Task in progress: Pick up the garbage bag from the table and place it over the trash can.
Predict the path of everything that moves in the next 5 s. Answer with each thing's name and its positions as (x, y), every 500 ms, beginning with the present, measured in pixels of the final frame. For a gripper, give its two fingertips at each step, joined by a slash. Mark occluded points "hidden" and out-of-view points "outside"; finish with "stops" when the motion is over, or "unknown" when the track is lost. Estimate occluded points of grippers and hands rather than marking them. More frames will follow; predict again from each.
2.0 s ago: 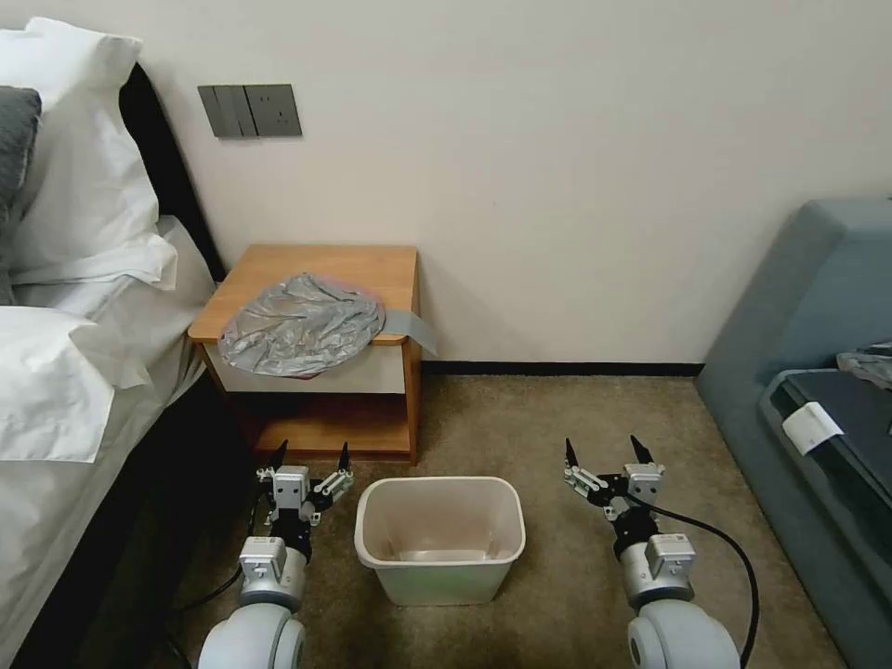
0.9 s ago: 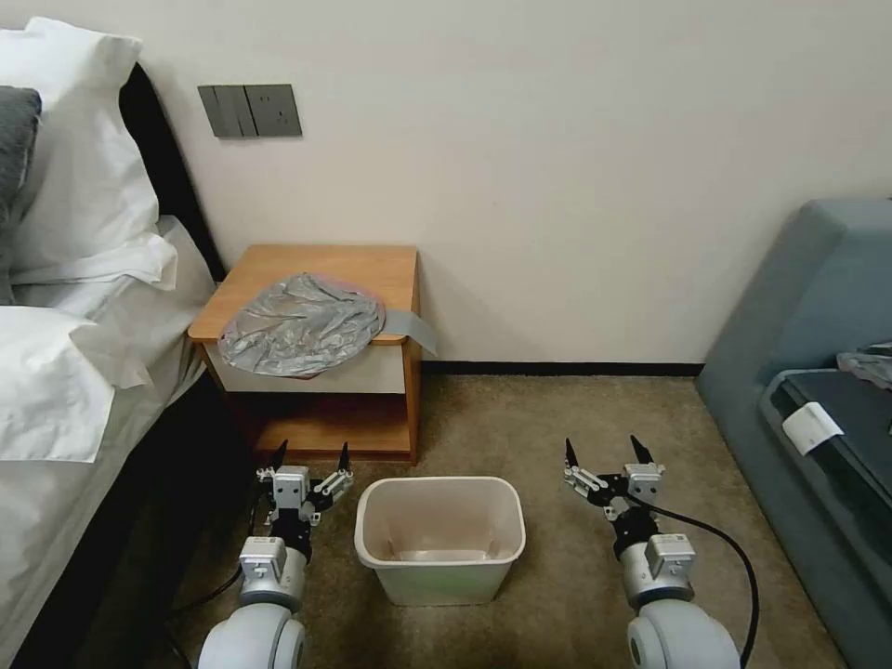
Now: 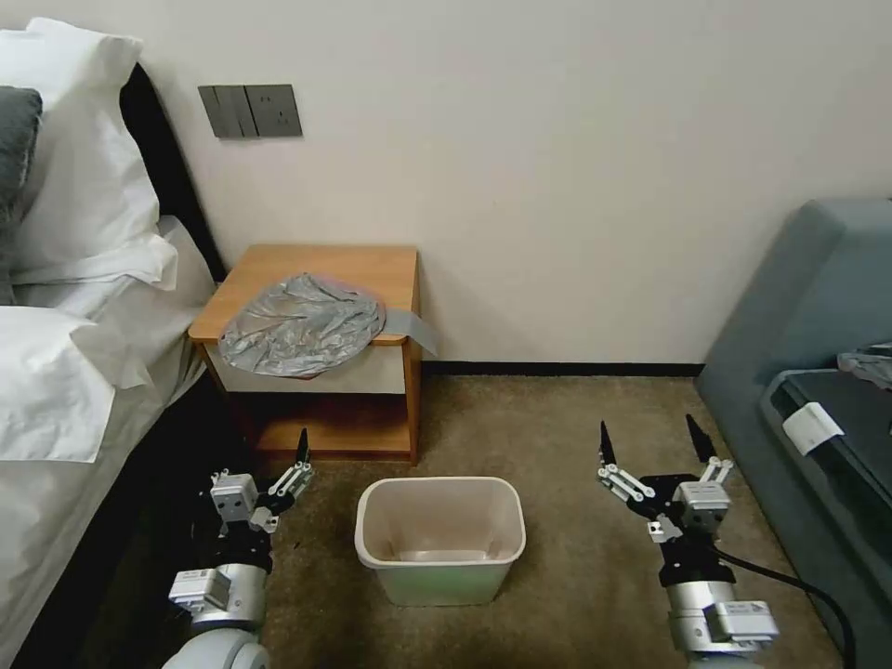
grey plastic garbage bag: (309, 325) (309, 325) (309, 325) (309, 325) (309, 325) (309, 325) (310, 325) (312, 326) (317, 331) (341, 411) (366, 496)
robot's left gripper: (245, 434)/(305, 427) (247, 432)/(309, 428) (255, 440)/(314, 434) (252, 444)/(310, 436) (247, 446)/(305, 437) (241, 447)/(300, 437) (242, 446)/(300, 436) (244, 448)/(303, 438) (236, 453)/(294, 441) (206, 451)/(264, 433) (164, 441)/(224, 419)
robot's right gripper: (691, 418)/(606, 424) (632, 396)/(563, 419) (508, 344)/(471, 390) (465, 312)/(438, 356) (441, 308)/(415, 352) (441, 302)/(416, 347) (437, 306)/(422, 333) (427, 319)/(426, 321) (431, 318)/(431, 318) (439, 377)/(439, 377) (456, 480)/(455, 480)

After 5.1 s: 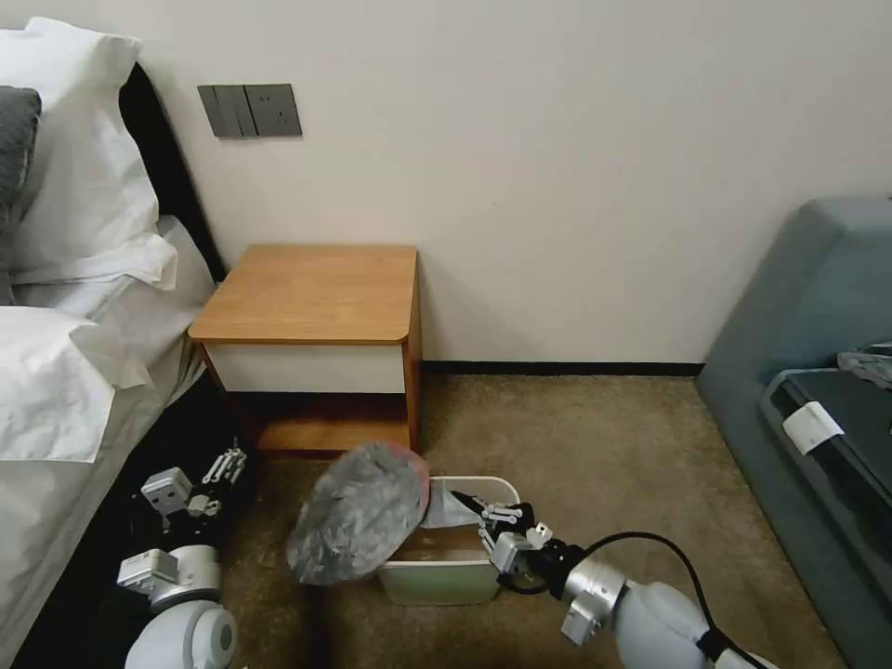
grey plastic garbage bag: (371, 513) (370, 522) (368, 526) (366, 526) (368, 525) (374, 526) (381, 527) (387, 527) (394, 526) (394, 530) (388, 523)
robot's left gripper: (171, 441)/(230, 420) (194, 442)/(252, 422) (218, 447)/(275, 431) (223, 451)/(282, 439) (287, 513)/(342, 510) (322, 517)/(377, 514) (317, 497)/(372, 487) (320, 506)/(378, 498) (334, 514)/(388, 507) (349, 514)/(384, 510) (357, 513)/(362, 513)
robot's right gripper: (458, 491)/(458, 492) (464, 486)/(461, 494) (510, 483)/(500, 528) (563, 436)/(535, 500) (561, 435)/(524, 495) (554, 433)/(516, 494) (553, 442)/(515, 502) (552, 445)/(513, 505) (553, 449)/(513, 509) stops

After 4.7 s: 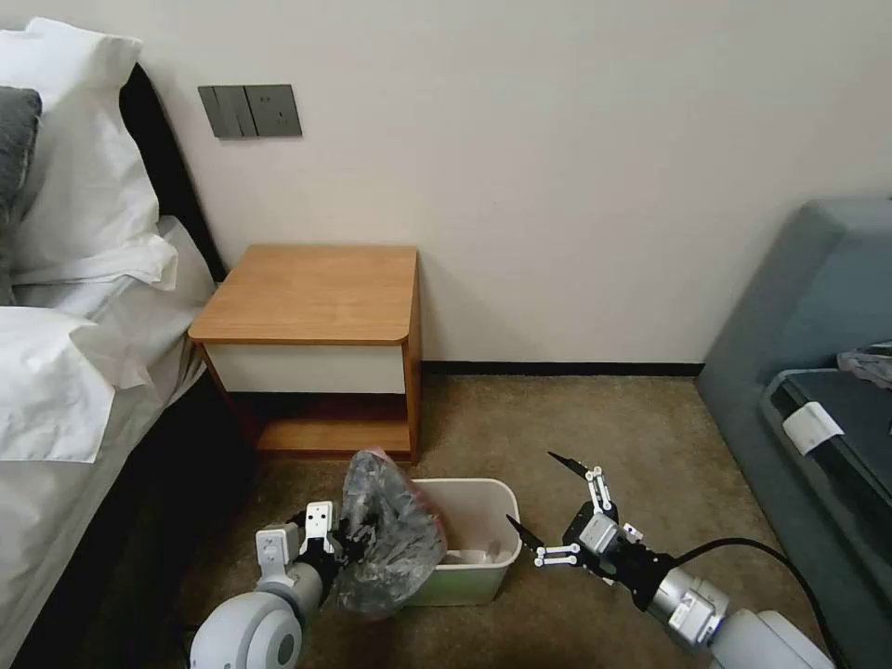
grey plastic garbage bag: (390, 534) (387, 516) (390, 494) (401, 485) (406, 486) (404, 486) (399, 486) (395, 488) (400, 477) (420, 465) (432, 464)
pale green plastic trash can: (436, 539) (436, 515) (442, 494) (457, 491) (464, 495) (464, 496) (462, 493) (456, 492) (458, 489) (459, 482) (454, 470)
robot's left gripper: (353, 516)/(374, 514) (359, 504)/(361, 503) (364, 461)/(366, 461) (385, 450)/(387, 451) (386, 451)/(388, 452) (388, 451)/(389, 452) (385, 450)/(387, 450) (379, 450)/(380, 450) (377, 452)/(379, 452) (377, 443)/(379, 444) (368, 432)/(370, 433)
robot's right gripper: (554, 454)/(513, 514) (547, 445)/(498, 502) (469, 462)/(410, 495) (442, 451)/(388, 477) (461, 448)/(409, 473) (444, 450)/(401, 472) (426, 457)/(411, 465) (414, 457)/(414, 457) (418, 425)/(418, 425) (482, 408)/(482, 408) (521, 425)/(521, 426)

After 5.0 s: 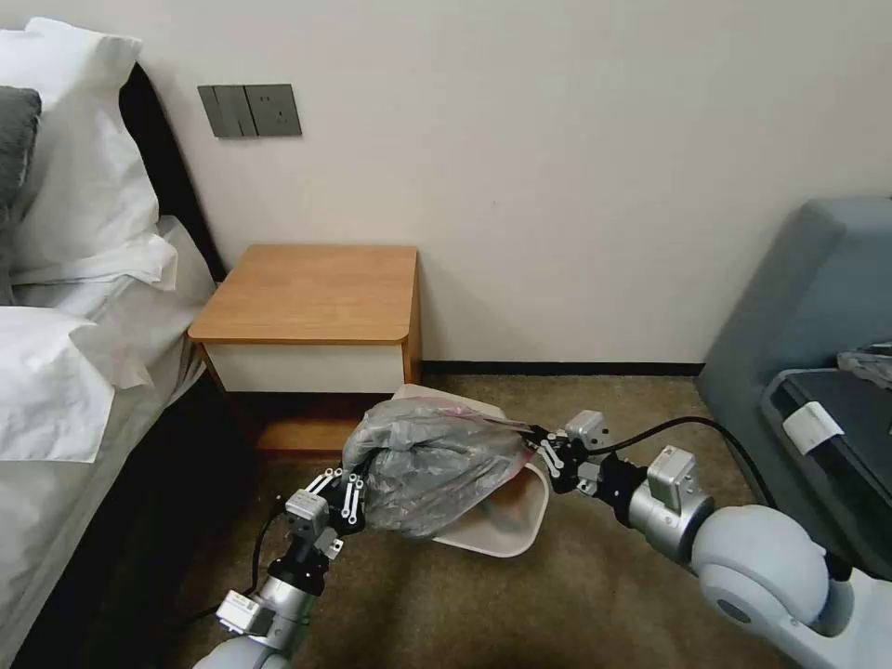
grey plastic garbage bag: (432, 464) (420, 456) (413, 443) (407, 429) (408, 429) (408, 429) (409, 432) stops
pale green plastic trash can: (454, 470) (422, 456) (415, 447) (407, 439) stops
robot's left gripper: (368, 432)/(370, 433) (340, 423)/(342, 423) (324, 427)/(326, 427) (323, 415)/(325, 415) (322, 418)/(324, 417) (324, 419)/(326, 418) (329, 426)/(331, 426) (330, 427)/(332, 427) (329, 426)/(331, 426) stops
robot's right gripper: (521, 425)/(521, 426) (541, 433)/(531, 443) (567, 413)/(528, 447) (488, 443)/(439, 451) (468, 458)/(417, 466) (473, 456)/(424, 464) (474, 451)/(424, 461) (460, 451)/(430, 457) (448, 453)/(447, 454) (460, 463)/(460, 463) (483, 481)/(483, 482)

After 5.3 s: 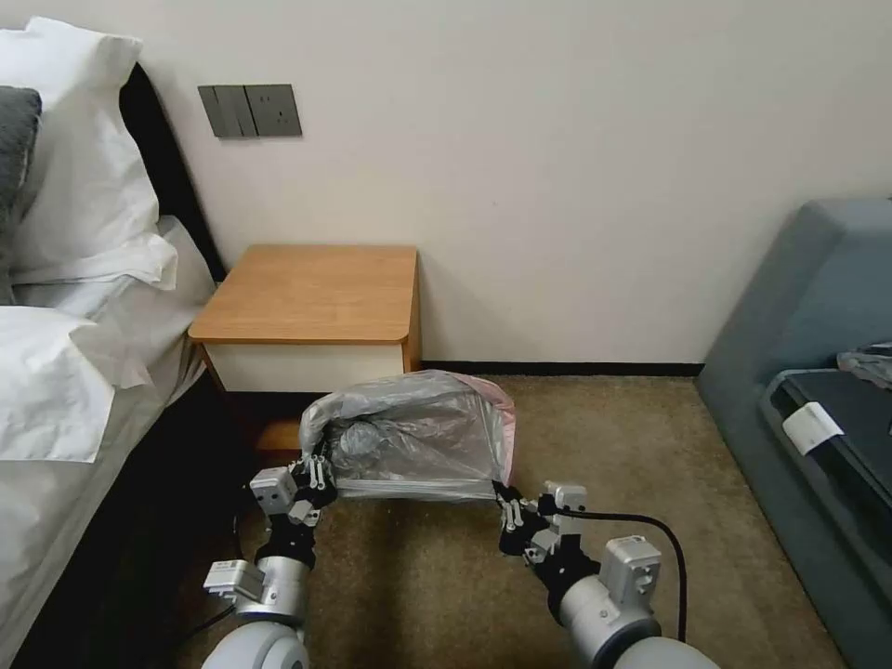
grey plastic garbage bag: (411, 438) (414, 441) (408, 443) (404, 444) (408, 450) (413, 452) (418, 449) (424, 447) (430, 446) (431, 444) (412, 438)
pale green plastic trash can: (406, 442) (410, 438) (404, 439) (398, 441) (402, 446) (407, 449) (414, 448) (421, 447) (430, 446) (432, 444) (410, 438)
robot's left gripper: (318, 421)/(320, 421) (331, 426)/(332, 425) (322, 425)/(324, 424) (322, 430)/(324, 429) (325, 431)/(327, 430) (328, 433)/(330, 433) (330, 434)/(332, 433) (339, 430)/(340, 430) (348, 420)/(350, 419) (355, 421)/(358, 420) (331, 422)/(333, 421)
robot's right gripper: (499, 481)/(498, 481) (514, 476)/(514, 476) (524, 468)/(513, 473) (535, 428)/(486, 455) (540, 419)/(480, 451) (517, 425)/(493, 438) (506, 432)/(505, 432) (519, 414)/(519, 414) (528, 416)/(527, 416) (544, 411)/(543, 411) (537, 425)/(517, 439)

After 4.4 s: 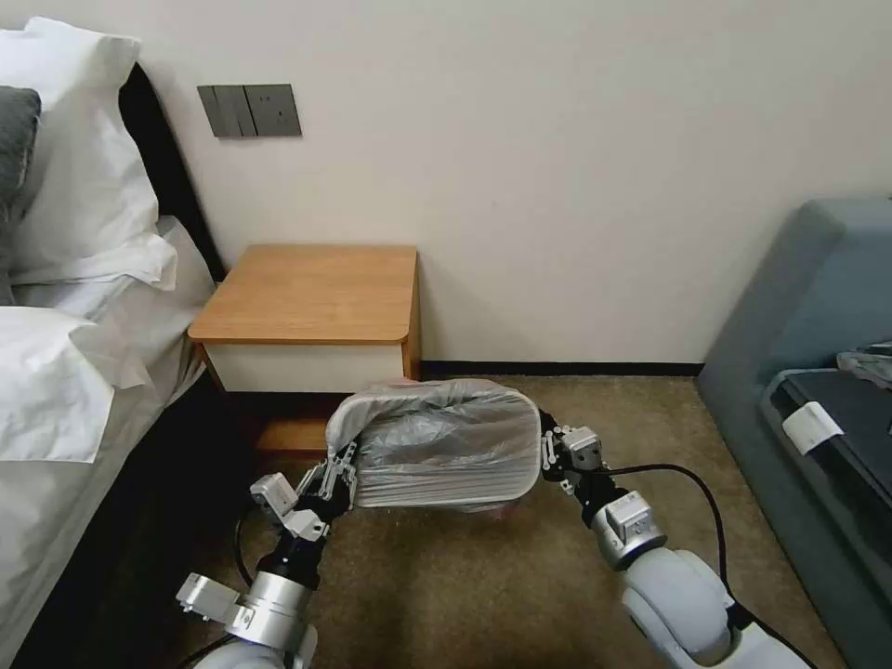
grey plastic garbage bag: (435, 445) (416, 439) (397, 433) (403, 443) (401, 436) (390, 437) (403, 457) (413, 472) (421, 485) (428, 489) (425, 493)
pale green plastic trash can: (436, 445) (415, 439) (393, 433) (399, 445) (396, 436) (384, 435) (400, 456) (411, 472) (421, 483) (427, 490) (424, 495)
robot's left gripper: (355, 419)/(357, 419) (338, 425)/(340, 424) (317, 431)/(319, 431) (321, 435)/(324, 434) (318, 428)/(320, 427) (312, 434)/(314, 433) (325, 436)/(327, 436) (340, 439)/(342, 438) (353, 446)/(356, 446) (366, 451)/(368, 451) (355, 454)/(357, 454)
robot's right gripper: (542, 411)/(542, 412) (540, 421)/(526, 430) (548, 407)/(500, 445) (547, 372)/(481, 426) (560, 406)/(502, 448) (565, 424)/(508, 465) (524, 377)/(464, 428) (448, 435)/(432, 462) (416, 469)/(416, 469) (406, 479)/(406, 479) (410, 480)/(410, 480)

